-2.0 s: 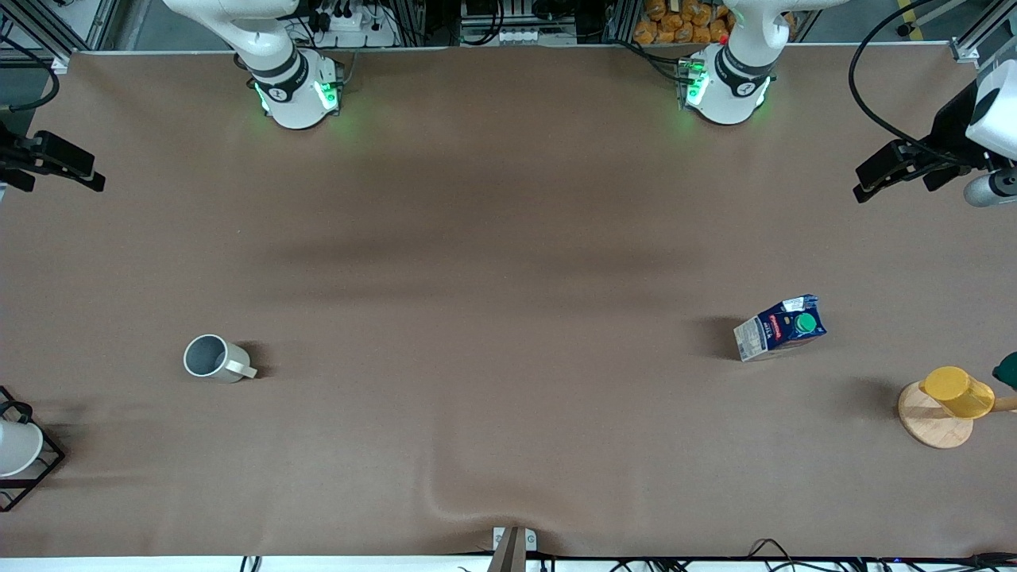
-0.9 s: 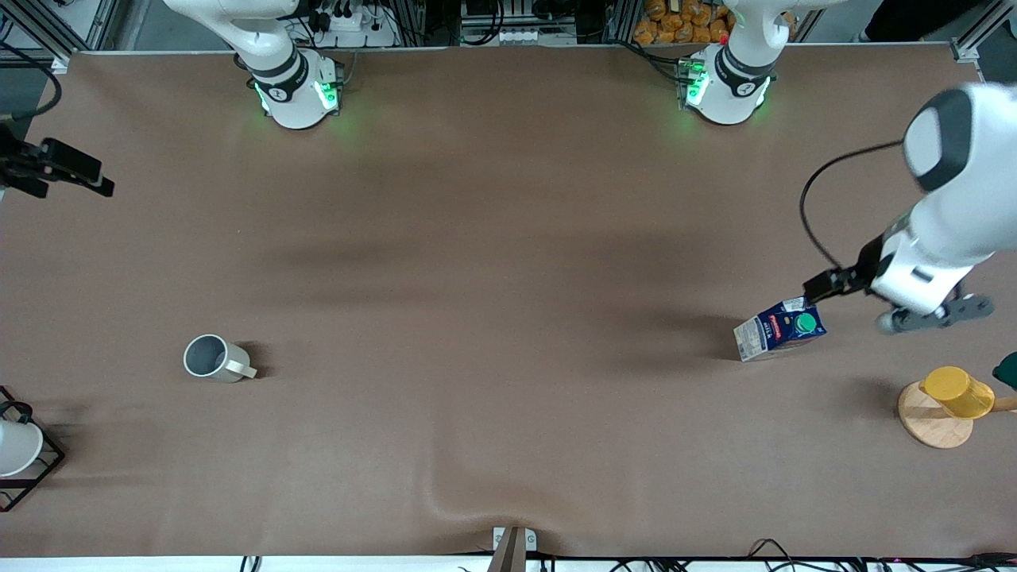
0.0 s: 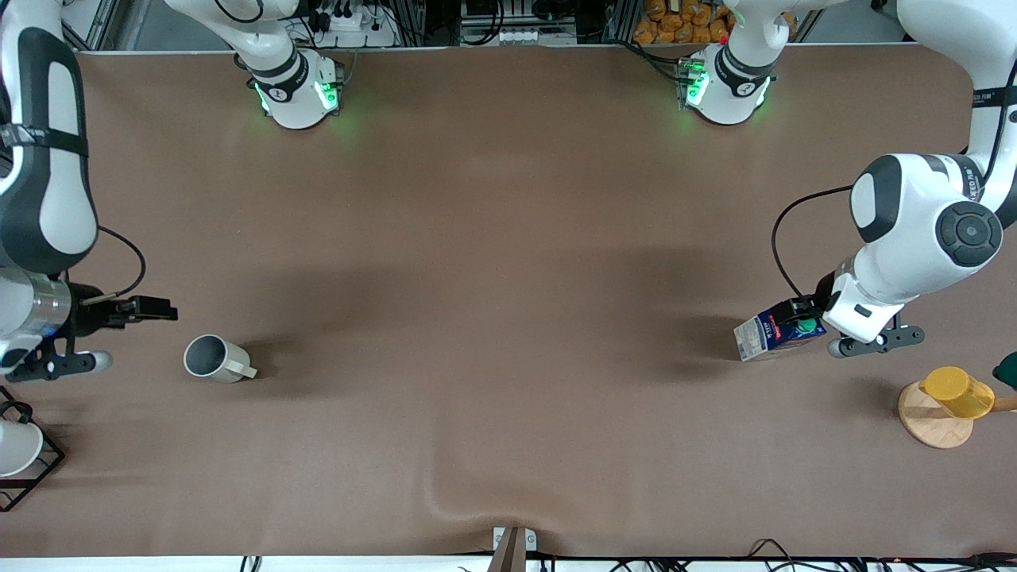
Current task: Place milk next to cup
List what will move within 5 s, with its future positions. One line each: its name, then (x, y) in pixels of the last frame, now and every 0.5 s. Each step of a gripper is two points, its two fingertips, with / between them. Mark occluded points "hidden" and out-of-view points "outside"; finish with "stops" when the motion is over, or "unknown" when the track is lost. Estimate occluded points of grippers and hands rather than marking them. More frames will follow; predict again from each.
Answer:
grey mug: (218, 357) (218, 357) (218, 357) (218, 357) (223, 357) (271, 356) (348, 348) (417, 323) (478, 295) (505, 280) (508, 276)
blue and white milk carton: (779, 327) (779, 327) (779, 328) (782, 331) (780, 331) (756, 325) (710, 314) (672, 298) (654, 279) (637, 264) (612, 250)
robot's left gripper: (778, 322)/(824, 313) (778, 324)/(825, 315) (783, 326)/(816, 320) (787, 331)/(813, 327) (783, 328)/(812, 325) (772, 325)/(803, 322) (711, 301)/(744, 301) (674, 283)/(706, 284) (647, 262)/(678, 262) (645, 251)/(676, 250) (605, 231)/(636, 228)
robot's right gripper: (124, 324)/(173, 315) (145, 358)/(189, 334) (158, 373)/(195, 343) (181, 375)/(208, 351) (196, 365)/(199, 363) (246, 376)/(248, 374) (330, 360)/(331, 359) (398, 337)/(400, 335) (470, 291)/(472, 290) (480, 282)/(489, 278) (433, 282)/(475, 267)

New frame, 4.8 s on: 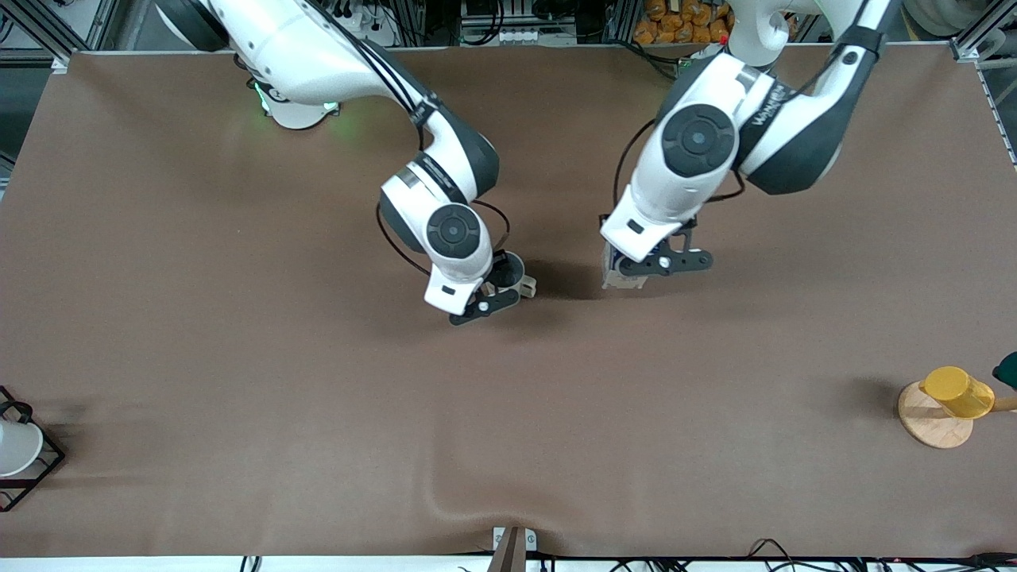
blue and white milk carton: (626, 256) (585, 240) (544, 223) (512, 216) (508, 223) stops
robot's left gripper: (621, 240)/(652, 237) (572, 215)/(602, 211) (519, 198)/(546, 194) (493, 202)/(519, 200) (493, 212)/(519, 209) (491, 217)/(524, 213) (475, 216)/(522, 211) (580, 231)/(636, 214) (714, 251)/(771, 228) (801, 250)/(867, 238) (849, 218)/(924, 211)
robot's right gripper: (459, 284)/(489, 272) (338, 284)/(391, 274) (212, 286)/(267, 277) (154, 271)/(211, 261) (143, 256)/(201, 246) (48, 240)/(112, 238) (26, 226)/(94, 225) (33, 220)/(100, 222) (48, 212)/(111, 213) stops

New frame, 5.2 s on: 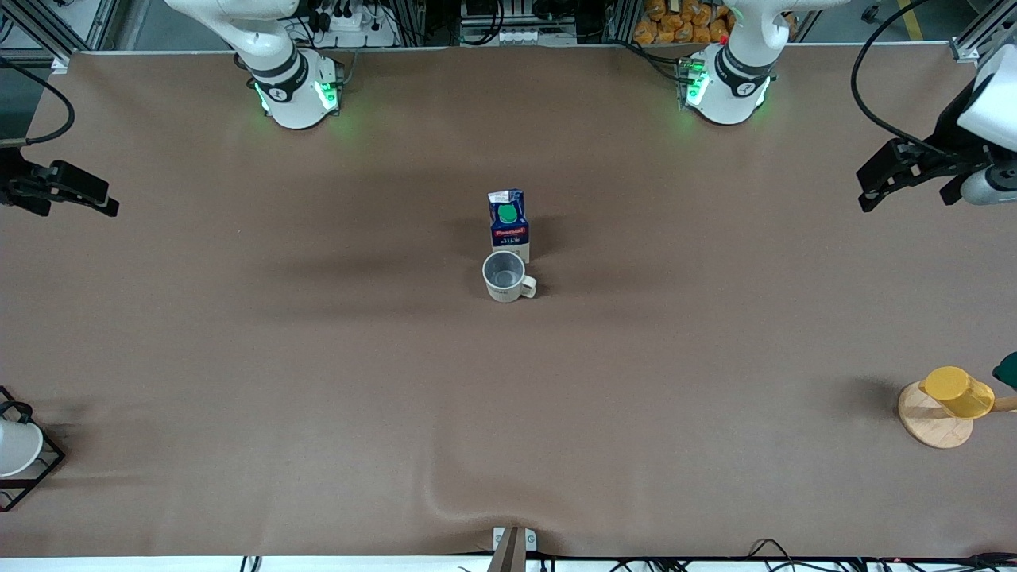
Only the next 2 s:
robot's left gripper: (864, 208)/(938, 201) (863, 202)/(936, 194) (868, 207)/(941, 199) (861, 213)/(933, 206) (852, 220)/(920, 212)

